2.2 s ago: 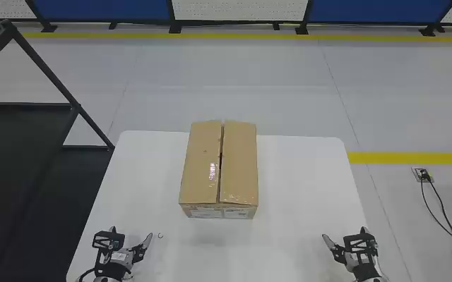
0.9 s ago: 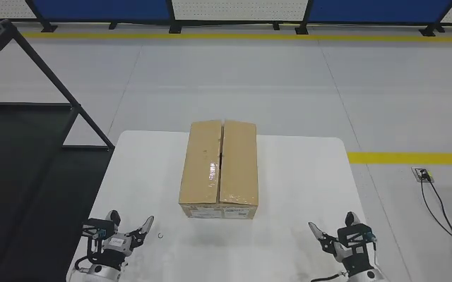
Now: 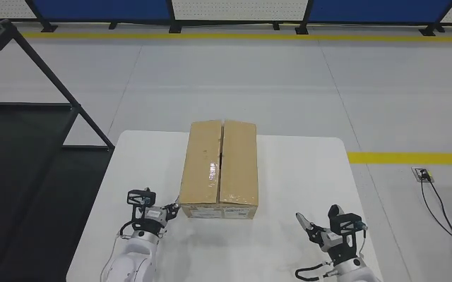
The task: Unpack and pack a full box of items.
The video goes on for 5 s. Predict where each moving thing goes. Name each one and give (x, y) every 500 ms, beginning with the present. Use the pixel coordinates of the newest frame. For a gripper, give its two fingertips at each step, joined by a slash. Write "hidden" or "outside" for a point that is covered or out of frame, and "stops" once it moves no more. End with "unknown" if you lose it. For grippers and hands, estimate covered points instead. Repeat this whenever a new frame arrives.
brown cardboard box: (220, 171) (229, 173) (234, 174) (235, 174) (236, 174) (236, 174) (238, 173) (240, 172) stops
robot's left gripper: (145, 190)/(185, 196) (164, 192)/(203, 204) (189, 199)/(227, 218) (179, 196)/(219, 213) (161, 193)/(201, 202) (163, 189)/(202, 201) (198, 193)/(233, 217) (221, 197)/(254, 226) (168, 183)/(210, 198) (138, 177)/(179, 186) (120, 163)/(160, 160)
robot's right gripper: (294, 215)/(335, 206) (294, 215)/(335, 206) (294, 215)/(335, 206) (294, 215)/(335, 206) (286, 217)/(326, 205) (267, 226)/(308, 207) (286, 224)/(326, 211) (292, 225)/(332, 213) (293, 225)/(333, 212) (284, 238)/(322, 216) (255, 244)/(293, 216)

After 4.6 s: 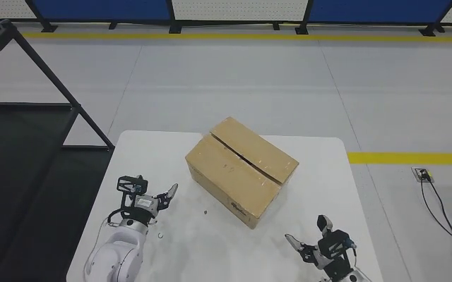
brown cardboard box: (241, 171) (241, 171) (241, 171) (242, 169) (246, 167) (247, 166) (249, 168) stops
robot's left gripper: (138, 177)/(179, 186) (122, 159)/(161, 157) (134, 156)/(173, 156) (141, 156)/(179, 157) (151, 154)/(188, 159) (162, 155)/(199, 164) (169, 157)/(204, 170) (166, 157)/(201, 167) (169, 161)/(204, 173) (166, 168)/(202, 182) (153, 162)/(191, 168)
robot's right gripper: (284, 238)/(322, 216) (250, 243)/(289, 217) (241, 224)/(283, 206) (248, 212)/(292, 200) (267, 204)/(312, 199) (266, 220)/(301, 202) (284, 203)/(311, 193) (284, 199)/(306, 191) (277, 201)/(296, 190) (276, 208)/(293, 194) (292, 212)/(310, 196)

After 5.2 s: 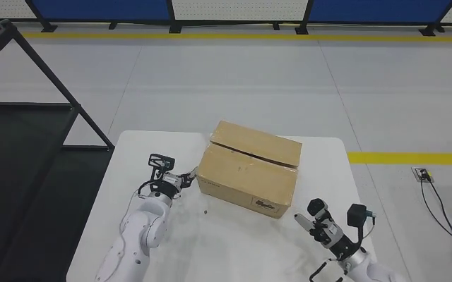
robot's left gripper: (163, 159)/(200, 169) (168, 163)/(205, 175) (158, 169)/(195, 178) (157, 169)/(194, 178) (158, 168)/(195, 177) (156, 168)/(193, 176) (158, 166)/(195, 174) (162, 165)/(199, 175) (164, 165)/(200, 175) (164, 165)/(201, 175) (154, 165)/(191, 172)
robot's right gripper: (295, 218)/(312, 201) (301, 200)/(311, 188) (293, 176)/(305, 171) (296, 181)/(298, 173) (297, 185)/(294, 178) (293, 172)/(293, 174) (295, 171)/(291, 175) (290, 181)/(286, 181) (277, 192)/(282, 181) (272, 186)/(277, 180) (273, 186)/(273, 186)

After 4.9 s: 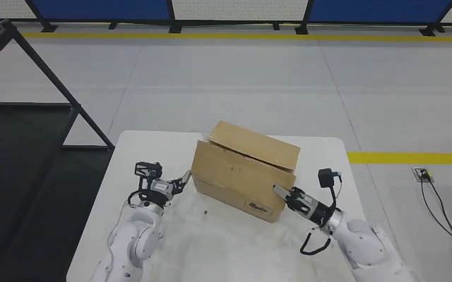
brown cardboard box: (245, 171) (244, 184) (242, 193) (241, 193) (241, 190) stops
robot's left gripper: (156, 164)/(193, 172) (148, 165)/(186, 171) (140, 167)/(178, 170) (140, 172)/(178, 175) (145, 173)/(182, 177) (144, 173)/(182, 177) (135, 167)/(176, 172) (146, 147)/(183, 161) (151, 146)/(186, 163) (165, 138)/(197, 158) (151, 131)/(188, 145)
robot's right gripper: (273, 185)/(273, 185) (275, 199)/(275, 199) (276, 210)/(276, 210) (276, 207)/(276, 207) (276, 202)/(276, 201) (283, 200)/(280, 191) (318, 216)/(301, 186) (338, 261)/(321, 207) (331, 279)/(321, 218) outside/(319, 223) outside/(320, 229)

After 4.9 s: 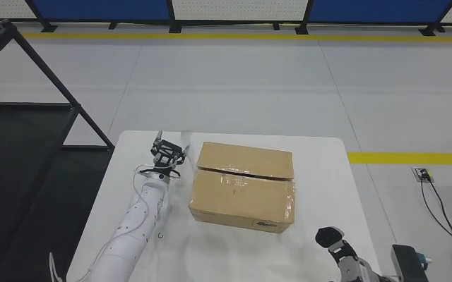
robot's left gripper: (156, 131)/(191, 147) (136, 131)/(177, 139) (109, 141)/(155, 140) (89, 163)/(136, 154) (76, 186)/(123, 172) (78, 190)/(125, 177) (68, 199)/(112, 183) (51, 214)/(95, 192) (25, 220)/(70, 189) (39, 195)/(98, 177) (53, 187)/(108, 172)
robot's right gripper: outside/(321, 228) outside/(316, 228) outside/(317, 226) outside/(314, 224) outside/(310, 220) outside/(306, 221) outside/(304, 223) outside/(300, 226) outside/(298, 226) (310, 255)/(300, 209) (312, 245)/(302, 204)

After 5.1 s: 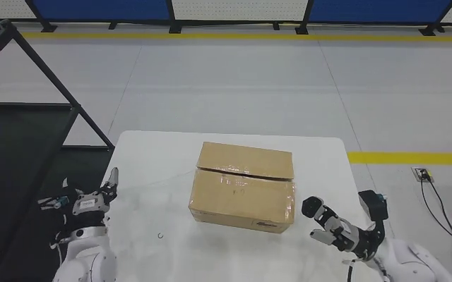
brown cardboard box: (243, 188) (243, 188) (243, 188) (243, 188) (243, 188) (242, 191) (242, 196) (241, 201) (241, 202) (241, 202) (241, 198)
robot's left gripper: (67, 180)/(118, 169) (127, 187)/(152, 186) (141, 191)/(156, 187) (152, 198)/(131, 180) (152, 198)/(136, 180) (162, 202)/(150, 187) (184, 219)/(183, 207) (187, 223)/(191, 210) stops
robot's right gripper: (314, 237)/(304, 201) (317, 220)/(304, 198) (316, 206)/(305, 190) (301, 189)/(298, 186) (311, 196)/(292, 187) (307, 253)/(285, 226) (306, 268)/(286, 241) (315, 240)/(285, 222) (320, 212)/(288, 209) (293, 160)/(281, 184) (296, 129)/(278, 152)

